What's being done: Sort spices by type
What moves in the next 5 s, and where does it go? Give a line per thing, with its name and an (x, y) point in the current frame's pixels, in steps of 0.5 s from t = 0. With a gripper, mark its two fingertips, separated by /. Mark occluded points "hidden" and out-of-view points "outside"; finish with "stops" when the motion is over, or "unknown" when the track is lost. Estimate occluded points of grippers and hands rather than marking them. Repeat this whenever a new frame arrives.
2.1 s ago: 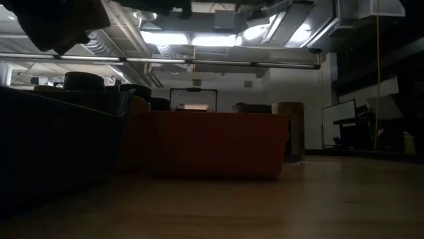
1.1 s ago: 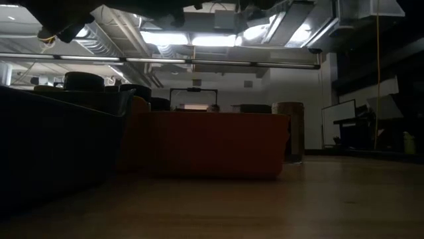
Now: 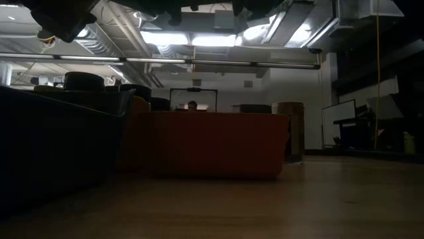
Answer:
robot's left gripper: (94, 22)/(80, 1) (94, 23)/(81, 2) (86, 45)/(78, 30) (67, 68)/(61, 55) (70, 80)/(70, 73) (81, 83)/(87, 78) (94, 79)/(102, 75) (99, 90)/(109, 87) (98, 97)/(109, 95) (99, 99)/(111, 96) (95, 105)/(107, 103)
robot's right gripper: outside outside (111, 12)/(112, 12) (113, 23)/(113, 23) stops

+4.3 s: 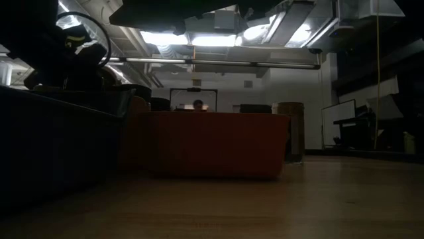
spice jar with yellow lid: (48, 126) (44, 126) (40, 125) (36, 125) (32, 126) (29, 126) stops
robot's left gripper: (98, 98)/(110, 96) (96, 104)/(107, 102) (94, 105)/(107, 103) (87, 105)/(99, 102) (85, 100)/(94, 95) (82, 107)/(87, 104) (83, 106)/(86, 105) (82, 105)/(87, 101) (83, 93)/(89, 84) (86, 71)/(87, 57) (88, 53)/(84, 39)
robot's right gripper: (112, 22)/(113, 23) (112, 22)/(113, 22) (112, 22)/(113, 22) (112, 22)/(113, 23) (112, 23)/(113, 23) (112, 23)/(113, 23) (112, 24)/(113, 24) (112, 24)/(113, 24) (112, 23)/(113, 23) (143, 16)/(143, 16) (143, 14)/(146, 16)

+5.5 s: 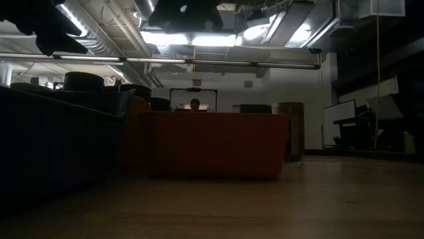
spice jar with tan lid: (288, 133) (288, 133) (288, 133) (289, 133) (292, 133) (292, 133) (290, 133) (268, 125) (240, 100) (200, 51) (166, 1)
robot's right gripper: (149, 24)/(163, 31) (173, 37)/(196, 50) (267, 73)/(289, 78) (262, 91)/(287, 96) (274, 118)/(299, 120) (276, 125)/(301, 127) (278, 124)/(301, 127) (257, 118)/(279, 126) (229, 102)/(251, 118) (192, 37)/(212, 66) outside/(195, 2)

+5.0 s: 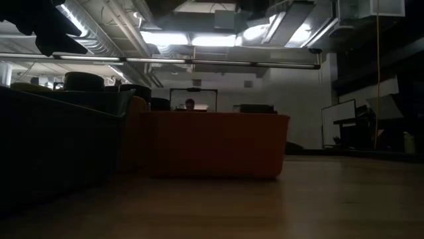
spice jar with tan lid: (166, 1) (109, 0) (89, 37) (84, 53) stops
robot's left gripper: (87, 50)/(82, 35) (87, 50)/(82, 35) (88, 47)/(83, 30) (100, 21)/outside (90, 20)/outside (71, 44)/outside (59, 66)/outside (57, 67)/outside (34, 67)/outside (30, 53)/outside (27, 55)/outside
robot's right gripper: outside/(195, 2) outside outside/(130, 46) (90, 11)/(129, 64) stops

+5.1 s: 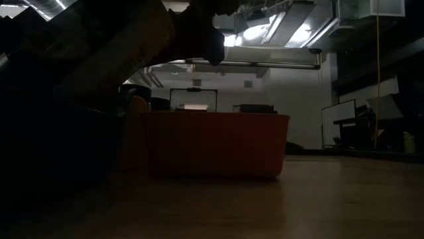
spice jar with tan lid: (84, 56) (91, 58) (86, 58) (83, 60) (79, 61) stops
robot's left gripper: (28, 55)/outside (29, 55)/outside (25, 50)/outside (47, 54)/outside (42, 69)/outside (35, 23)/outside outside (79, 5)/outside (92, 36)/(79, 20) (103, 62)/(93, 49) (85, 42)/(53, 25)
robot's right gripper: (90, 11)/(128, 63) (94, 25)/(132, 69) (89, 18)/(128, 66) (89, 14)/(126, 66) outside/(118, 56) (80, 4)/(120, 59) stops

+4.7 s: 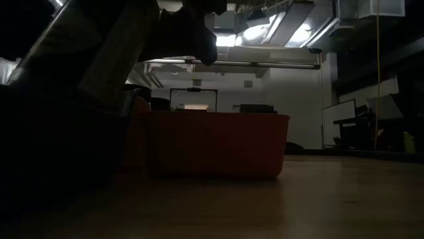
spice jar with tan lid: (78, 63) (78, 63) (78, 63) (78, 63) (78, 63) (86, 69) (90, 89) (82, 107) (75, 108) stops
robot's left gripper: (95, 50)/(72, 33) (94, 40)/(67, 25) (112, 65)/(101, 56) (113, 68)/(105, 59) stops
robot's right gripper: (80, 3)/(119, 58) (79, 3)/(119, 58) (79, 3)/(119, 58) (79, 3)/(119, 58) (79, 3)/(119, 58) (84, 12)/(123, 62) (87, 34)/(125, 73) (77, 25)/(129, 78) (67, 7)/(118, 64) outside/(119, 28) outside/(154, 6)

